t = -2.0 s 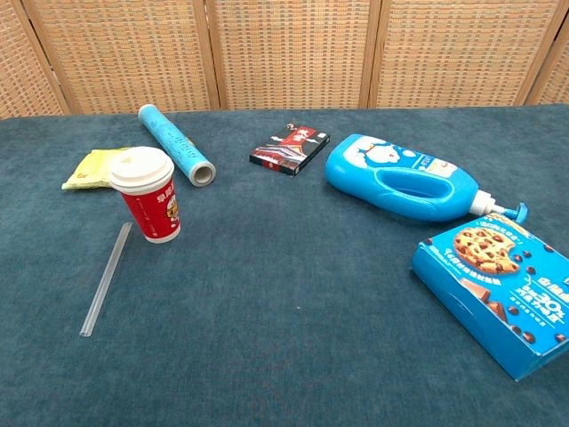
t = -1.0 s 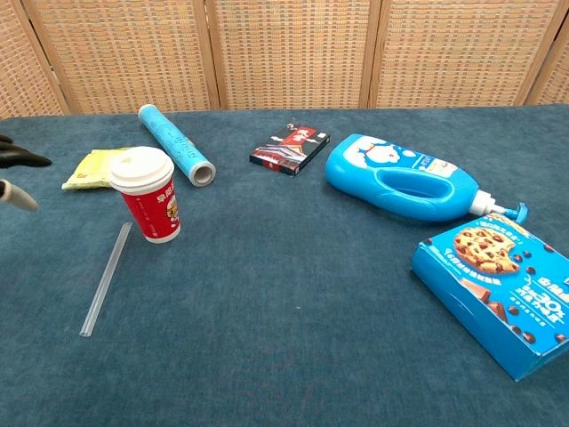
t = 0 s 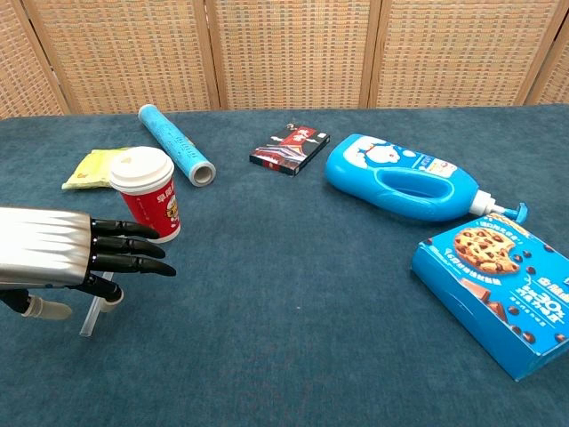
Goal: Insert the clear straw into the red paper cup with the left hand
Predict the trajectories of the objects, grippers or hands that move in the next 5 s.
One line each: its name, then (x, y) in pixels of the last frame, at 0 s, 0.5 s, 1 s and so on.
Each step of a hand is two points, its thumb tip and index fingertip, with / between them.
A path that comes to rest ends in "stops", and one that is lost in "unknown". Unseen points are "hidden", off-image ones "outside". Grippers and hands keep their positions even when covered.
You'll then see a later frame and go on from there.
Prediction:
clear plastic straw: (107, 278) (107, 278) (106, 277) (105, 275) (101, 276) (68, 259) (40, 194) (88, 87) (94, 52) (82, 65) (80, 71)
left five-fingered robot hand: (70, 312)/(104, 309) (70, 324)/(102, 320) (76, 334)/(98, 329) (80, 335)/(84, 330) (83, 340)/(68, 334) (44, 306)/(30, 291) (11, 196)/(5, 171) (57, 38)/(29, 28) (61, 0)/(42, 0) (50, 0)/(33, 0) (47, 0)/(30, 0)

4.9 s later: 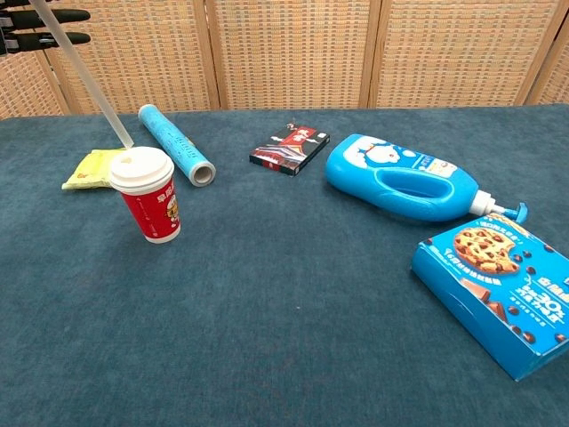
clear plastic straw: (82, 71) (76, 71) (83, 76) (86, 77) (85, 77) (84, 80) (80, 81) (78, 82) (87, 101) (129, 173) (129, 173)
left five-fingered robot hand: (49, 0)/(32, 0) (45, 0)/(29, 0) (58, 1)/(41, 0) (61, 3)/(44, 0) (60, 2)/(44, 0) (59, 6)/(43, 0) (57, 8)/(42, 1) (56, 11)/(41, 3) (56, 17)/(41, 8) (45, 11)/(31, 17) (10, 75)/(0, 4)

